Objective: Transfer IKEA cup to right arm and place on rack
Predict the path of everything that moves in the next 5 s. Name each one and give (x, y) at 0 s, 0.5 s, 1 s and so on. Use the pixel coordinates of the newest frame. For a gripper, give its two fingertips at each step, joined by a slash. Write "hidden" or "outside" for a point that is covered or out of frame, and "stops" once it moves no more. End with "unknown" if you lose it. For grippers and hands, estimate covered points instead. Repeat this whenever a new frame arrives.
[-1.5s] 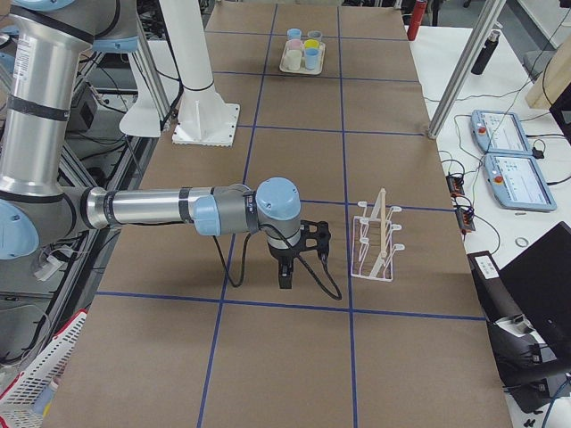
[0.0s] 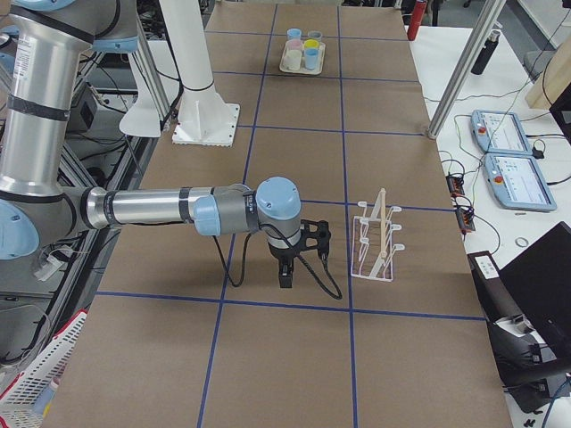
grey cup: (314, 39) (314, 39) (314, 39) (314, 39) (314, 39) (314, 39) (314, 39) (314, 39) (315, 39) (318, 35) (326, 28)
robot's left gripper: outside outside (329, 4)/(324, 10) (322, 14)/(319, 20) (318, 22)/(315, 30) (316, 27)/(315, 33) (315, 31)/(315, 33) (314, 33)/(314, 34) (314, 34)/(314, 34) (316, 31)/(316, 31) (329, 18)/(329, 18)
robot's right gripper: (289, 251)/(288, 281) (290, 248)/(289, 278) (293, 224)/(293, 252) (298, 200)/(300, 225) (297, 197)/(299, 221) (296, 198)/(298, 221) (296, 198)/(298, 221) (296, 199)/(297, 222) (296, 198)/(298, 221) (299, 192)/(302, 216) (322, 173)/(332, 195)

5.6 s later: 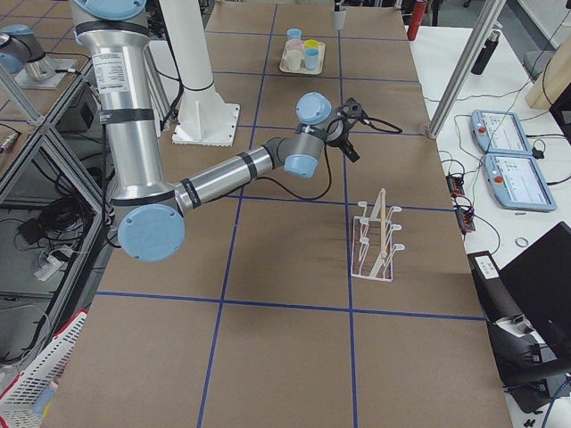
grey cup: (338, 19) (337, 14) (336, 9) (334, 9) (331, 14) (328, 20) (326, 23) (323, 24) stops
robot's left gripper: (337, 9)/(337, 9) (334, 4)/(334, 4) outside (331, 5)/(332, 5) (331, 8)/(331, 8) (325, 13)/(326, 13) (318, 19)/(319, 19) (315, 22)/(315, 22) stops
robot's right gripper: (341, 130)/(356, 149) (341, 104)/(359, 118) (327, 71)/(346, 81) (316, 52)/(334, 60) (310, 47)/(328, 53) (309, 43)/(327, 48) (309, 40)/(327, 44) stops

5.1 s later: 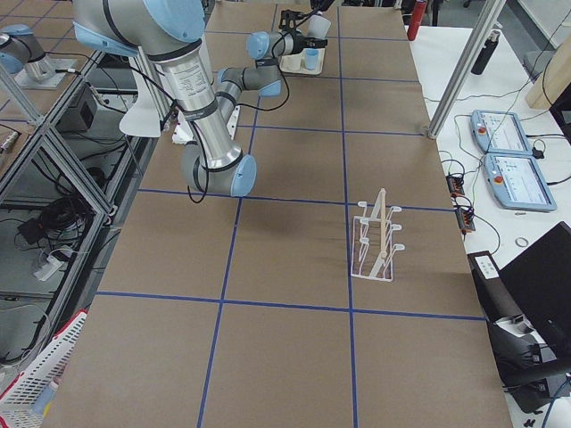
grey cup: (319, 27) (319, 27) (319, 27) (319, 27) (319, 31) (324, 48) (334, 77) (344, 106) (352, 139) (356, 177) (360, 203)
robot's left gripper: (314, 23)/(314, 23) (314, 23)/(315, 23) (314, 23)/(315, 23) (313, 22)/(316, 22) (314, 13)/(327, 11) (327, 9)/(337, 5) (333, 18)/(337, 19) (332, 13)/(332, 16) (332, 8)/(331, 11) stops
robot's right gripper: (309, 39)/(326, 42) (310, 38)/(326, 40) (310, 37)/(325, 39) (311, 38)/(324, 39) (312, 39)/(325, 41) (316, 48)/(328, 51) (325, 67)/(338, 69) (336, 100)/(351, 102) (346, 146)/(365, 142) (350, 189)/(370, 179) (361, 220)/(379, 206)

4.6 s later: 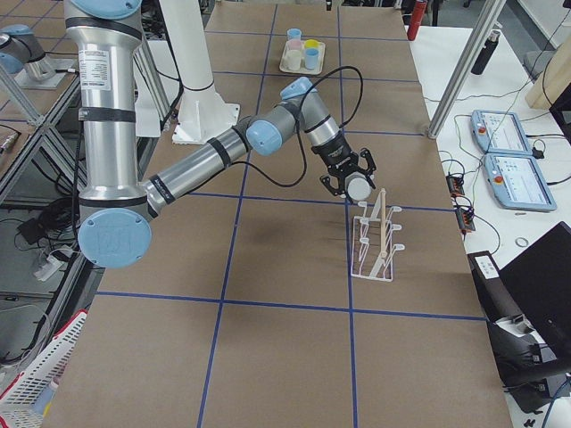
grey cup: (357, 187) (361, 209) (366, 229) (366, 232) (367, 235) (366, 238) (365, 242) (363, 245) stops
robot's left gripper: (329, 7)/(328, 10) (329, 7)/(328, 11) (329, 8)/(328, 11) (329, 8)/(328, 11) (329, 8)/(328, 12) (329, 8)/(328, 12) (329, 8)/(328, 12) (329, 8)/(328, 11) (331, 6)/(329, 11) (326, 5)/(321, 12) (315, 19)/(312, 27)
robot's right gripper: (352, 198)/(371, 186) (364, 227)/(381, 213) (366, 237)/(381, 225) (366, 241)/(381, 229) (367, 243)/(381, 231) (364, 243)/(383, 228) (367, 238)/(386, 222) (366, 218)/(389, 202) (348, 188)/(374, 181) (334, 152)/(355, 160) (326, 135)/(342, 146)

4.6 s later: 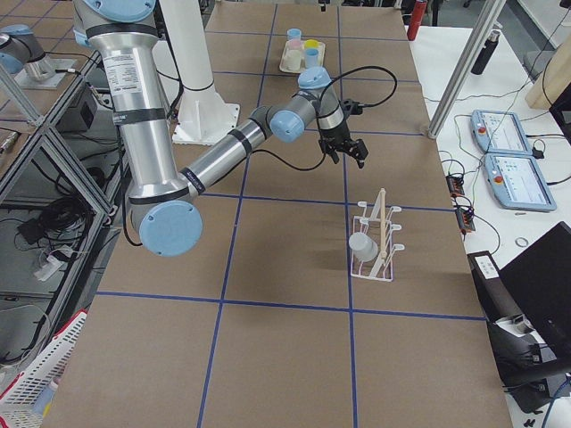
yellow cup: (311, 48) (311, 48) (311, 48) (311, 48) (312, 48) (318, 40) (324, 33) (330, 25) stops
robot's left gripper: (323, 7)/(319, 14) (314, 23)/(311, 32) (314, 30)/(311, 38) (313, 35)/(310, 41) (311, 40)/(309, 43) (309, 42)/(309, 42) (321, 29)/(321, 30) (329, 17)/(329, 17) (330, 13)/(330, 13) (329, 9)/(329, 9) (325, 16)/(325, 16)
robot's right gripper: (331, 146)/(350, 155) (325, 133)/(341, 144) (323, 131)/(338, 142) (322, 132)/(338, 143) (322, 133)/(338, 144) (322, 132)/(338, 143) (321, 130)/(337, 141) (323, 116)/(339, 127) (326, 93)/(343, 103) (327, 79)/(345, 87) (322, 64)/(340, 70)

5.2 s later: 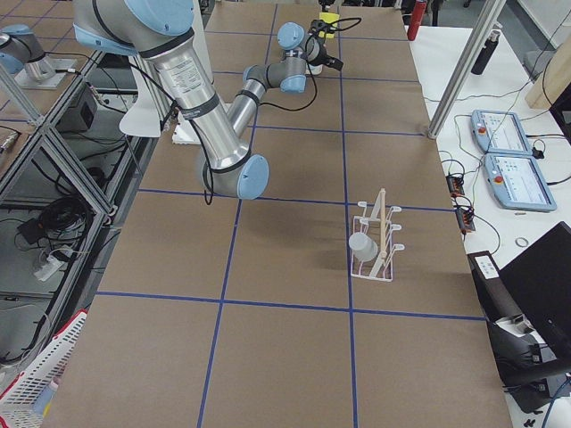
yellow cup: (328, 25) (327, 28) (326, 32) (326, 35) (325, 35) (325, 35) (324, 35) (324, 36) (325, 40) (327, 45) (335, 57)
robot's left gripper: (324, 17)/(324, 17) (327, 21)/(327, 21) (323, 26)/(323, 26) (320, 28)/(320, 28) (320, 28)/(320, 28) (320, 28)/(321, 28) (320, 28)/(321, 28) (320, 28)/(321, 28) (320, 29)/(326, 29) (322, 23)/(333, 21) (331, 17)/(341, 14)
robot's right gripper: (319, 60)/(338, 66) (315, 52)/(333, 57) (315, 47)/(333, 52) (316, 47)/(334, 51) (314, 47)/(333, 51) (313, 46)/(332, 50) (313, 45)/(330, 49) (314, 46)/(328, 49) (315, 46)/(328, 49) (316, 51)/(329, 53) (324, 65)/(336, 68)

